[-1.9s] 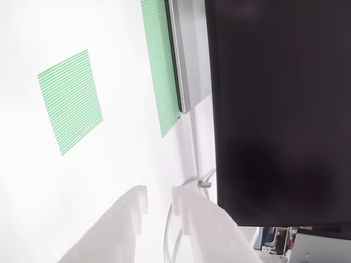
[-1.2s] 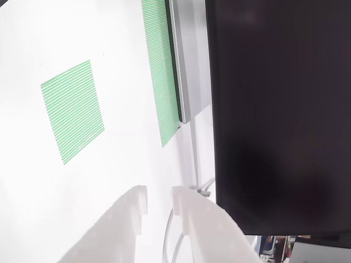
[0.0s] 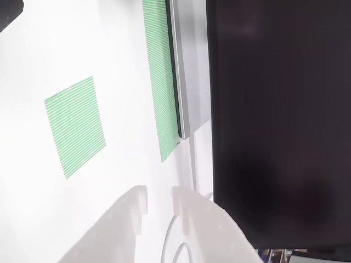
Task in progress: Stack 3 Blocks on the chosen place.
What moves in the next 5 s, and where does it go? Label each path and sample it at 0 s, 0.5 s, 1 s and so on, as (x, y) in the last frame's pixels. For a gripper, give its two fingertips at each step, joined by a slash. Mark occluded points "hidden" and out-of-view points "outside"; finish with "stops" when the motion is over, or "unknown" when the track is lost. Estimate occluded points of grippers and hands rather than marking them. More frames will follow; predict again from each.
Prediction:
black cube: (3, 5) (5, 63) hidden hidden (133, 110) (172, 104) (239, 94) (239, 130) (234, 165) (240, 171) (214, 168)
black cube: hidden (172, 32) (124, 99) (218, 122) (312, 145) (341, 190) (326, 249) hidden hidden hidden hidden
white gripper: (145, 186)/(174, 187) (145, 186)/(173, 186) (145, 186)/(174, 186) (145, 186)/(232, 186) (145, 186)/(289, 186) (145, 186)/(312, 186) (145, 185)/(313, 186) (145, 185)/(318, 187) (145, 184)/(322, 187) (145, 185)/(320, 187) (144, 184)/(290, 183)

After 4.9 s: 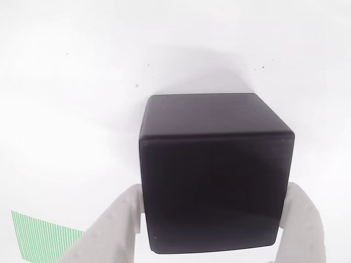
black cube: (214, 169) (214, 165) (214, 166) (214, 167) (214, 167) (211, 180) (169, 212) (80, 235) (34, 254) (21, 262) (25, 262)
black cube: hidden (336, 248) hidden hidden hidden hidden (332, 62) (269, 98) (246, 115) (248, 126) (252, 129)
white gripper: (144, 185)/(290, 183) (144, 184)/(290, 182) (144, 185)/(290, 183) (144, 185)/(290, 183) (144, 185)/(290, 183) (145, 185)/(313, 187) (145, 185)/(330, 190) stops

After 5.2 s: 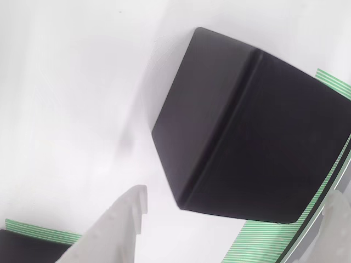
black cube: (26, 262) (30, 255) (24, 218) (24, 184) (13, 179) (2, 174) (0, 192) (0, 215) (0, 209) (1, 179) (4, 188)
black cube: (251, 130) (247, 126) (203, 95) (259, 140) (256, 139) (254, 138) (242, 162) (229, 191) (219, 193) (212, 152) (229, 161)
white gripper: (145, 186)/(331, 190) (145, 185)/(336, 191) (145, 186)/(331, 190) (145, 185)/(331, 190) (145, 185)/(337, 191) (145, 185)/(342, 192) (145, 185)/(333, 190) (145, 185)/(320, 187) (145, 185)/(303, 185) (145, 185)/(300, 185) (145, 185)/(336, 192)

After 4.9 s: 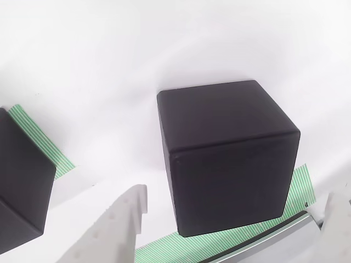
black cube: (4, 184) (0, 204) (0, 197) (7, 166) (49, 121) (127, 115) (205, 109) (207, 116) (170, 130) (120, 148) (70, 165)
black cube: (227, 155) (239, 186) (223, 184) (215, 182) (216, 181) (216, 181) (216, 181) (216, 182) (182, 191) (125, 204) (69, 218)
white gripper: (145, 185)/(333, 191) (145, 185)/(349, 195) (144, 185)/(316, 188) (143, 185)/(296, 184) (143, 185)/(295, 184) (143, 185)/(295, 184) (143, 185)/(295, 184) (143, 185)/(295, 184) (143, 185)/(302, 185) (144, 185)/(313, 186) (145, 185)/(324, 188)

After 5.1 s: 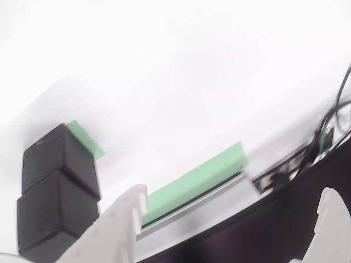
black cube: (60, 168) hidden hidden hidden hidden hidden hidden (0, 262) (3, 261) (50, 261) (84, 198)
black cube: (58, 220) hidden hidden hidden hidden hidden hidden hidden hidden hidden (90, 248)
textured black cube: hidden (240, 83) (244, 126) (258, 175) (248, 194) (233, 193) (226, 187) (218, 182) (216, 180) stops
white gripper: (145, 185)/(326, 188) (145, 185)/(344, 193) (145, 185)/(350, 195) (145, 185)/(350, 195) (144, 185)/(343, 192) (144, 185)/(330, 189) (143, 185)/(318, 187) (143, 185)/(305, 185) (143, 185)/(300, 184) stops

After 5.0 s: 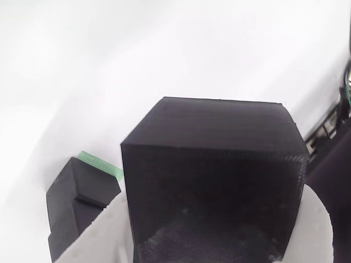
black cube: (90, 248) (125, 138) (159, 27) (236, 0) (263, 0) (249, 23) (253, 28) hidden hidden hidden hidden
textured black cube: (216, 180) (216, 180) (216, 180) (216, 181) (216, 181) (216, 181) (216, 179) (201, 141) (177, 79) (154, 16) (44, 98)
white gripper: (143, 185)/(300, 184) (143, 185)/(300, 184) (143, 185)/(300, 184) (143, 185)/(300, 184) (143, 185)/(300, 184) (143, 185)/(300, 184) (143, 186)/(301, 184) (144, 186)/(291, 184) (144, 186)/(273, 183) (145, 186)/(256, 182) (146, 186)/(194, 186)

